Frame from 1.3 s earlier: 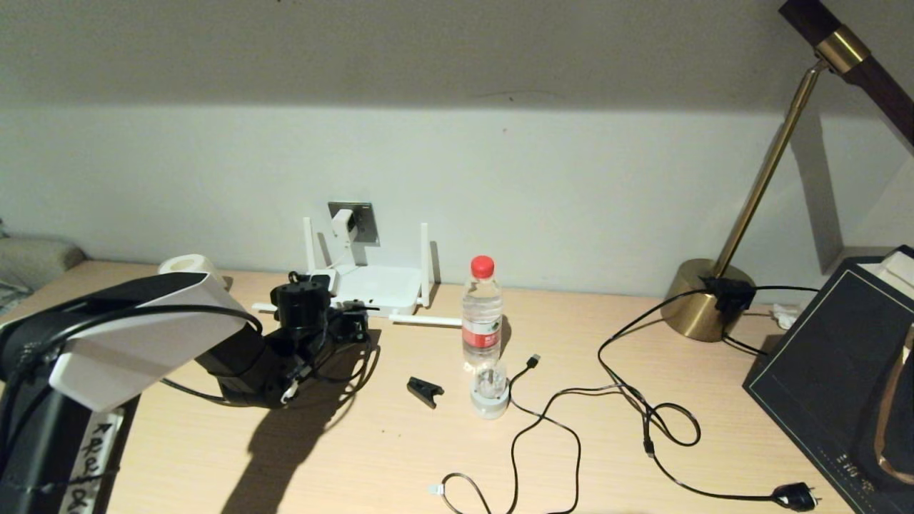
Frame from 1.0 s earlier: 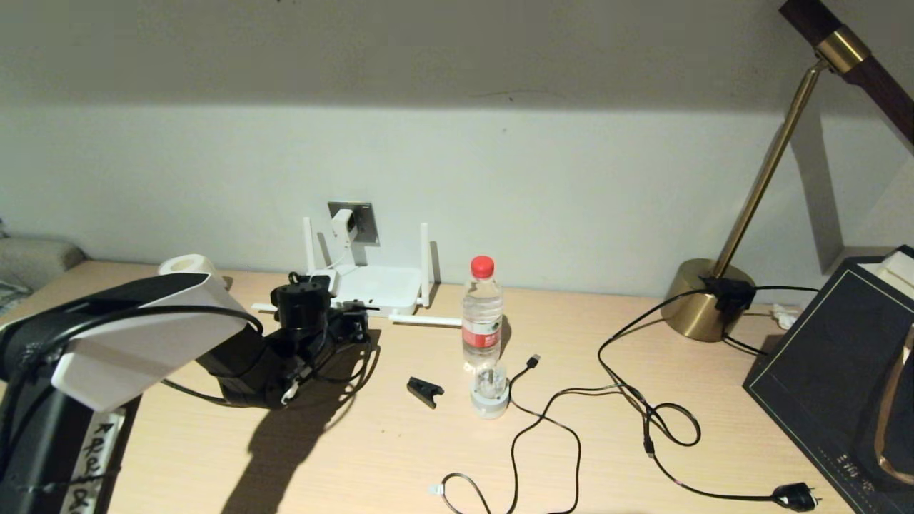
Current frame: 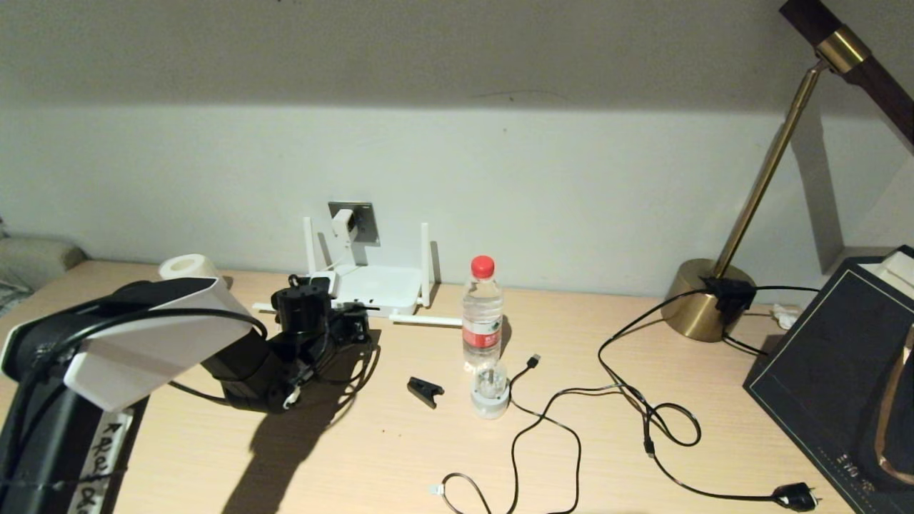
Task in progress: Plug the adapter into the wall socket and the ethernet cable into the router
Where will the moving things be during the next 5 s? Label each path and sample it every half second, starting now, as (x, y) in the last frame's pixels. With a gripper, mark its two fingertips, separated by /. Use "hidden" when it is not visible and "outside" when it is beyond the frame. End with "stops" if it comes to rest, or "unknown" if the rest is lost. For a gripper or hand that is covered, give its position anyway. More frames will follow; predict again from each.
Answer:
robot's left gripper: (357, 309)/(359, 310) (357, 311)/(360, 311) (357, 311)/(359, 311) (356, 313)/(358, 313) (359, 314)/(361, 314) (360, 313)/(362, 313) (360, 311)/(363, 311) (362, 306)/(365, 306) (364, 307)/(366, 308) (357, 307)/(373, 309) (349, 308)/(381, 311)

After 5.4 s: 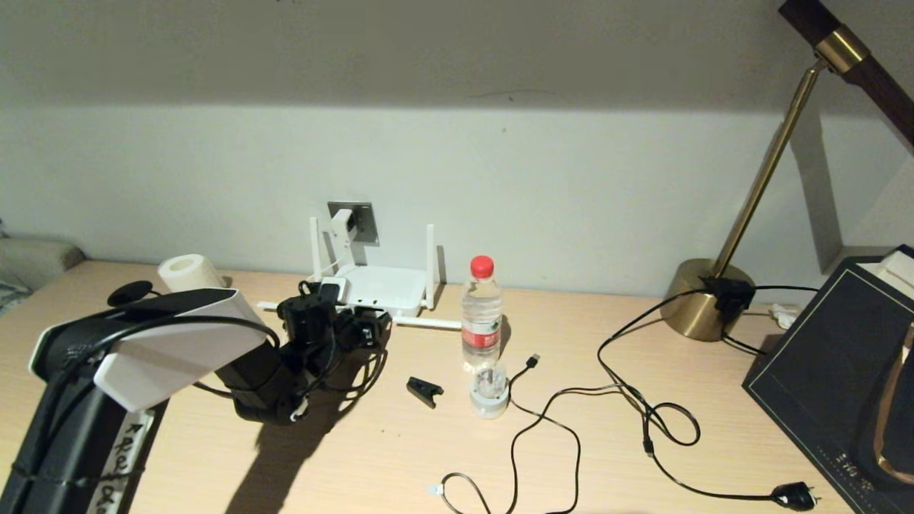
robot's left gripper: (347, 307)/(384, 311) (343, 303)/(387, 307) (343, 294)/(392, 299) (340, 274)/(393, 280) (303, 194)/(336, 198) (180, 398)/(182, 399) outside outside outside outside outside

